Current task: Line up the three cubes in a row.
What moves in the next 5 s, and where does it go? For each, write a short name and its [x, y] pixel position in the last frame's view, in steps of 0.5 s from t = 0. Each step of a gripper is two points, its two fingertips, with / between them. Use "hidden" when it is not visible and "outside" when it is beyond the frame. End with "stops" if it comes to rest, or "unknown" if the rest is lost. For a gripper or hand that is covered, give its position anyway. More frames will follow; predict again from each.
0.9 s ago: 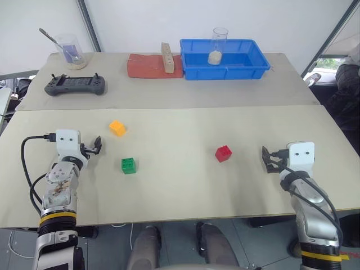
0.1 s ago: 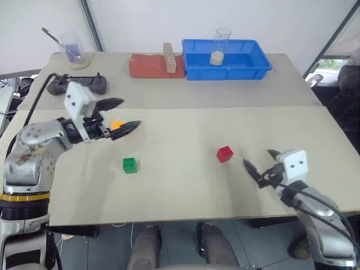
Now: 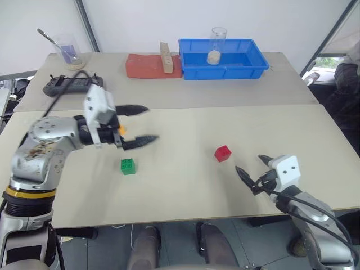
red cube: [223, 154] [223, 154] [224, 151] [207, 138] [190, 167] [194, 166] stops
green cube: [128, 166] [128, 166] [128, 166] [128, 166] [128, 166] [128, 166] [128, 166] [128, 166] [127, 164] [134, 161] [160, 159]
left gripper: [159, 136]/[150, 109] [171, 164]/[171, 133] [170, 163]/[168, 133] [163, 170]/[159, 142] [156, 191]/[146, 161] [155, 189]/[143, 160] [149, 184]/[133, 163] [136, 176]/[109, 170] [135, 166]/[116, 163] [141, 160]/[129, 157] [163, 162]/[157, 153]
right gripper: [235, 165]/[258, 155] [214, 160]/[236, 152] [217, 153]/[231, 150] [202, 145]/[211, 134] [188, 175]/[191, 160] [191, 175]/[193, 158] [194, 177]/[193, 153] [197, 174]/[195, 143] [197, 171]/[196, 140] [197, 166]/[199, 135] [200, 163]/[204, 132]

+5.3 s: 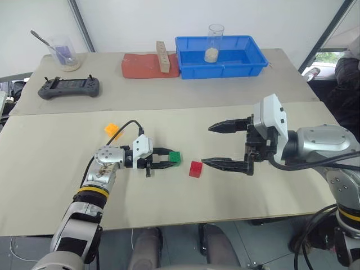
green cube: [175, 159] [172, 162] [170, 165] stops
yellow-orange cube: [114, 131] [114, 131] [114, 131] [114, 131] [115, 131] [116, 130] [116, 129] [126, 138] [144, 158] [147, 164] [145, 163]
left gripper: [177, 163]/[174, 151] [174, 166]/[171, 154] [172, 172]/[171, 157] [167, 171]/[165, 150] [146, 155]/[135, 136] [123, 139]/[102, 131] [123, 130]/[107, 124] [129, 141]/[121, 135] [146, 164]/[142, 152] [148, 170]/[145, 158] [142, 169]/[139, 153]
right gripper: [201, 160]/[208, 129] [203, 163]/[209, 133] [203, 165]/[210, 135] [202, 163]/[208, 133] [192, 154]/[199, 123] [181, 145]/[189, 114] [182, 146]/[190, 115] [185, 149]/[191, 118] [188, 155]/[193, 124] [189, 157]/[194, 126] [196, 158]/[200, 128]

